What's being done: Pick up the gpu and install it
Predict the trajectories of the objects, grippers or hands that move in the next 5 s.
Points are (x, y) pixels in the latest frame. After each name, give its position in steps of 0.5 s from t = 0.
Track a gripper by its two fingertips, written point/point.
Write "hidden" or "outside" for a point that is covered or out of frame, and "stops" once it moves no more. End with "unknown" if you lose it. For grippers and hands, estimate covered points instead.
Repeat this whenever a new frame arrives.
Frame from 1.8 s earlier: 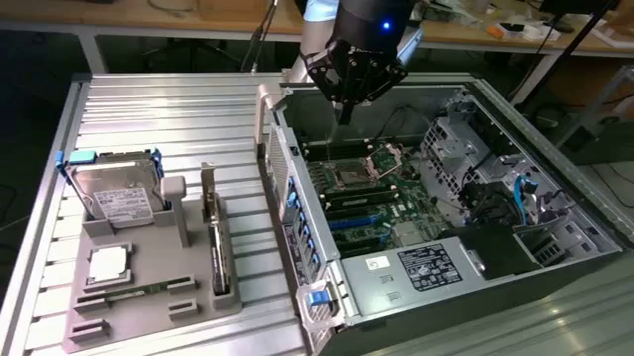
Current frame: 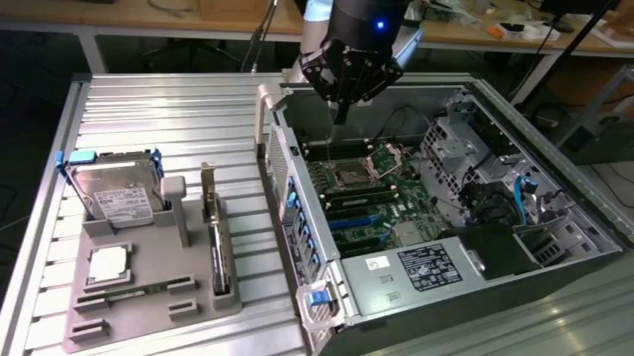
gripper: (338, 119)/(338, 119) (332, 119)/(331, 119) (323, 119)/(323, 119) (314, 120)/(314, 120) (309, 120)/(308, 120) (303, 120)/(303, 120) (299, 121)/(299, 121) (295, 121)/(295, 121) (291, 121)/(291, 121) (288, 121)/(287, 121) (283, 121)/(283, 121)

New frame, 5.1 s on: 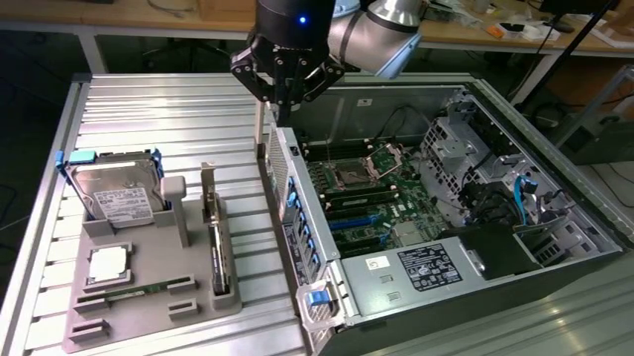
gripper: (283, 121)/(282, 121) (280, 122)/(279, 122) (276, 122)/(276, 122) (273, 122)/(272, 122) (269, 122)/(269, 122) (265, 123)/(264, 123) (261, 123)/(261, 123) (257, 123)/(256, 123) (250, 123)/(249, 123) (242, 124)/(242, 124) (234, 125)/(234, 125)

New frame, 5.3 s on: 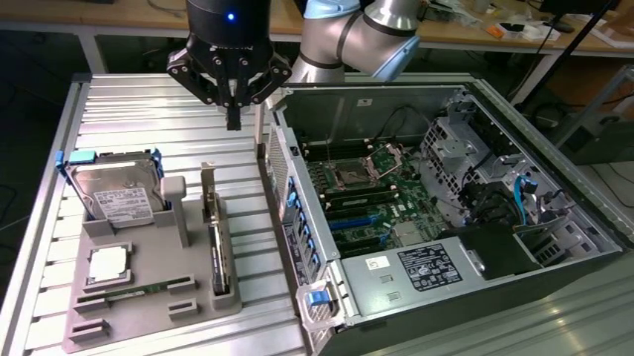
gripper: (234, 125)/(234, 125) (234, 125)/(234, 125) (234, 125)/(234, 125) (239, 125)/(228, 125) (247, 124)/(220, 124) (247, 124)/(220, 124) (247, 124)/(220, 124) (247, 124)/(220, 124) (251, 123)/(216, 124) stops

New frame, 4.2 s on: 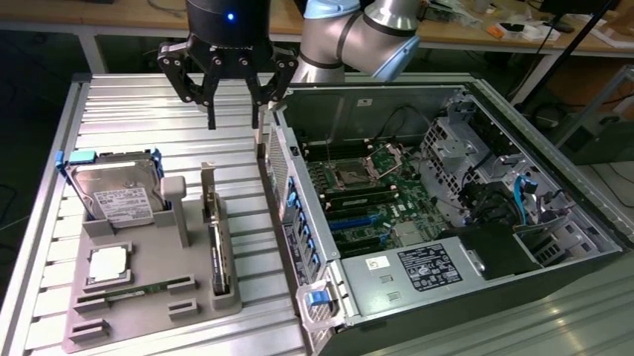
gripper: (252, 123)/(215, 124) (252, 123)/(215, 124) (252, 124)/(214, 124) (250, 126)/(212, 127) (249, 128)/(210, 129) (248, 129)/(210, 130) (248, 129)/(210, 130) (248, 130)/(209, 131) (244, 134)/(206, 136) (242, 144)/(202, 145) (240, 154)/(200, 156)

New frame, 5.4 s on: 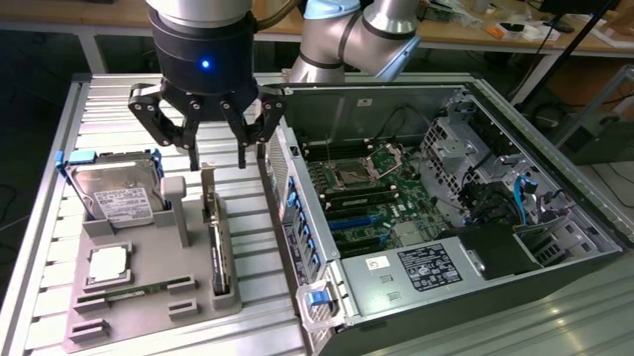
gripper: (239, 161)/(198, 163) (241, 171)/(199, 174) (239, 178)/(197, 181) (236, 182)/(193, 186) (236, 188)/(194, 192) (236, 193)/(195, 196) (236, 198)/(196, 202) (235, 204)/(195, 208) (232, 209)/(193, 213) (231, 219)/(192, 223) (233, 233)/(196, 238)

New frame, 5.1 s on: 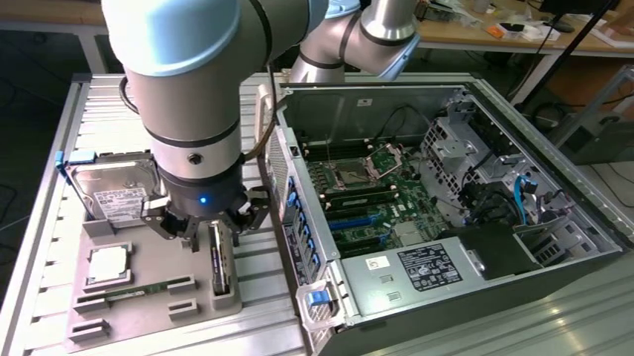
gripper: (233, 236)/(197, 240) (235, 242)/(199, 247) (234, 239)/(200, 243) (234, 239)/(200, 244) (233, 240)/(200, 245) (234, 240)/(200, 245) (232, 241)/(202, 245) (226, 242)/(208, 245) stops

